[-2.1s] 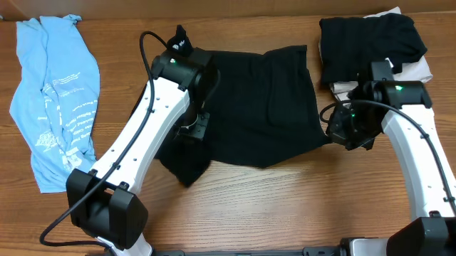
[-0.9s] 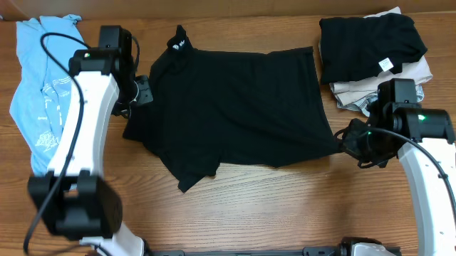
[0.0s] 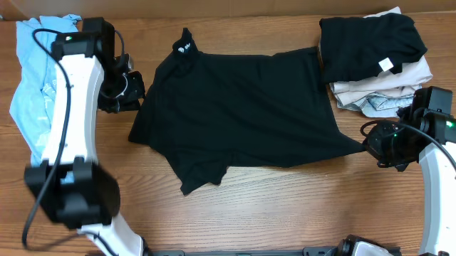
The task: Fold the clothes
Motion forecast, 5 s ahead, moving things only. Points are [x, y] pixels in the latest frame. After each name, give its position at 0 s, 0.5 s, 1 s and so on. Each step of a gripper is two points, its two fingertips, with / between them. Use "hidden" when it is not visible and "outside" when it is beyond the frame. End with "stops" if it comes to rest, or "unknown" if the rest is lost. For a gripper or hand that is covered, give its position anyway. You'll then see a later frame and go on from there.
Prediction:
black t-shirt: [234, 112] [234, 112] [234, 112] [234, 112] [234, 112] [234, 108] [237, 117] [237, 117] [237, 117] [238, 118] [238, 121]
robot's left gripper: [140, 108]/[140, 108] [151, 148]/[157, 147] [170, 189]/[189, 184] [176, 192]/[193, 188] [172, 184]/[172, 184] [124, 131]/[124, 131] [130, 124]/[130, 124] [135, 116]/[135, 115] [135, 115]/[136, 115] [135, 115]/[136, 115] [135, 123]/[135, 123]
robot's right gripper: [366, 149]/[366, 149] [363, 150]/[363, 150] [363, 149]/[363, 149] [362, 150]/[363, 150] [361, 154]/[362, 154] [358, 168]/[358, 168] [348, 164]/[349, 164] [279, 179]/[295, 186] [281, 191]/[299, 200] [282, 195]/[297, 203] [307, 207]/[307, 208]

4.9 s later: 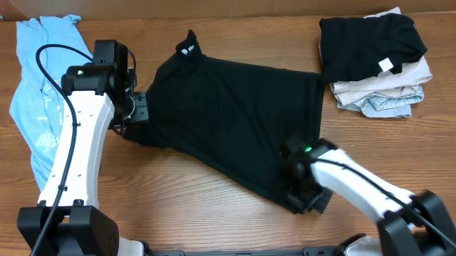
black t-shirt: [239, 122] [237, 120] [230, 108] [227, 104] [228, 103] [228, 102] [229, 102] [231, 102] [230, 102] [224, 105] [221, 109]
robot's left gripper: [135, 120]/[135, 120] [134, 129]/[135, 129] [149, 93]/[149, 93] [157, 84]/[157, 84] [160, 68]/[161, 68] [146, 64]/[174, 62] [141, 100]/[174, 99] [119, 126]/[149, 118] [133, 131]/[147, 127] [126, 123]/[126, 123] [123, 123]/[124, 123]
robot's right gripper: [302, 209]/[303, 209] [314, 193]/[314, 193] [320, 151]/[320, 151] [321, 130]/[322, 130] [316, 119]/[316, 119] [311, 117]/[321, 123] [304, 118]/[323, 127] [305, 124]/[327, 133] [305, 124]/[327, 133] [304, 131]/[323, 139] [298, 155]/[312, 160]

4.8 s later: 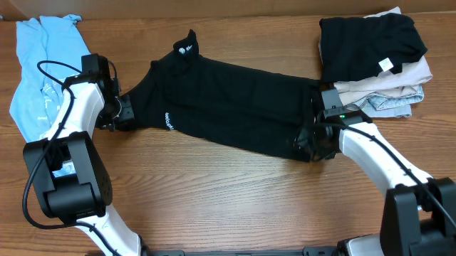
black t-shirt: [221, 106] [220, 113] [219, 119] [218, 124] [223, 131] [223, 131] [223, 131] [223, 131] [223, 131] [222, 129] [220, 128]
robot's left gripper: [123, 122]/[123, 121] [124, 125]/[124, 124] [117, 140]/[117, 140] [105, 140]/[112, 139] [94, 141]/[122, 137] [100, 59]/[136, 56] [173, 28]/[203, 36] [175, 54]/[204, 60] [187, 64]/[194, 66] [185, 57]/[185, 57] [181, 55]/[181, 55]
robot's right gripper: [298, 142]/[314, 149] [302, 158]/[305, 160] [313, 175]/[313, 175] [326, 178]/[326, 178] [322, 173]/[342, 184] [324, 109]/[349, 118] [323, 102]/[348, 110] [323, 101]/[348, 110] [323, 101]/[348, 109] [322, 97]/[347, 105] [311, 101]/[333, 108]

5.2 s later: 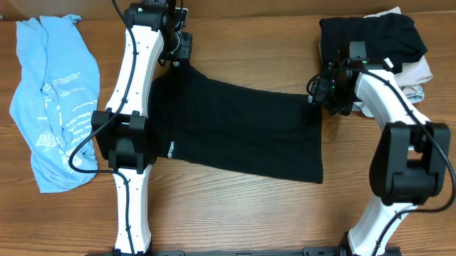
black t-shirt: [219, 127] [219, 127] [219, 127] [218, 133] [217, 137] [215, 138] [214, 138] [213, 136] [230, 138] [240, 138] [232, 136]
robot's left gripper: [181, 55]/[181, 55] [180, 57]/[181, 57] [173, 60]/[173, 60] [159, 83]/[159, 83] [159, 106]/[159, 106] [142, 130]/[172, 130] [127, 109]/[160, 109] [114, 57]/[150, 53] [117, 55]/[152, 50] [117, 52]/[152, 47] [117, 52]/[152, 47]
robot's right gripper: [308, 101]/[329, 109] [307, 96]/[319, 99] [315, 102]/[316, 102] [323, 111]/[324, 111] [317, 135]/[318, 135] [312, 153]/[325, 160] [299, 143]/[327, 155] [300, 150]/[319, 159] [313, 156]/[313, 156] [344, 141]/[345, 141] [269, 130]/[270, 130]

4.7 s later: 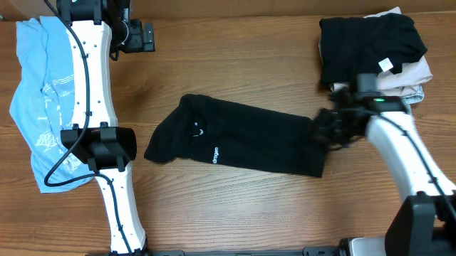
black t-shirt: [239, 137] [228, 135] [226, 135] [226, 135] [226, 135] [226, 135] [226, 135] [226, 135] [222, 133] [218, 132] [212, 124]
robot's left gripper: [117, 52]/[152, 47] [117, 51]/[152, 46] [119, 56]/[154, 51] [134, 87]/[165, 82] [134, 85]/[166, 80] [134, 83]/[166, 78] [147, 99]/[176, 94] [144, 125]/[169, 122] [155, 127]/[177, 129] [164, 127]/[164, 127] [161, 98]/[161, 98]
robot's right gripper: [305, 135]/[306, 135] [259, 125]/[261, 126] [239, 119]/[252, 122] [275, 117]/[278, 117] [263, 138]/[264, 138] [235, 162]/[235, 162] [269, 131]/[279, 134] [275, 126]/[288, 129] [276, 125]/[291, 128] [276, 123]/[291, 126] [270, 126]/[273, 126]

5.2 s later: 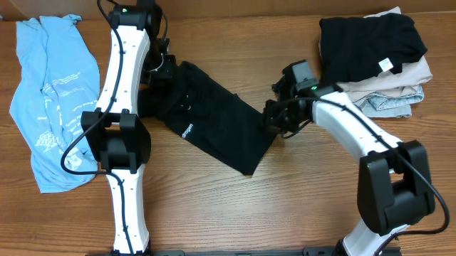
black t-shirt: [209, 117] [213, 110] [227, 117] [235, 127] [237, 137] [239, 141] [239, 141] [238, 141] [238, 141] [256, 133] [275, 128]
robot's left gripper: [165, 86]/[165, 86] [193, 72]/[193, 72] [222, 81]/[223, 81] [241, 104]/[242, 105] [243, 135]/[245, 136] [241, 131]/[269, 150] [213, 49]/[246, 61] [200, 44]/[234, 56] [197, 44]/[232, 56] [195, 43]/[230, 55] [194, 43]/[228, 55]
robot's right gripper: [258, 127]/[260, 128] [244, 141]/[246, 142] [267, 119]/[267, 119] [326, 93]/[326, 93] [327, 103]/[327, 103] [327, 105]/[328, 106] [271, 111]/[287, 116] [250, 128]/[265, 126] [252, 134]/[264, 133] [271, 125]/[271, 125] [300, 118]/[300, 118]

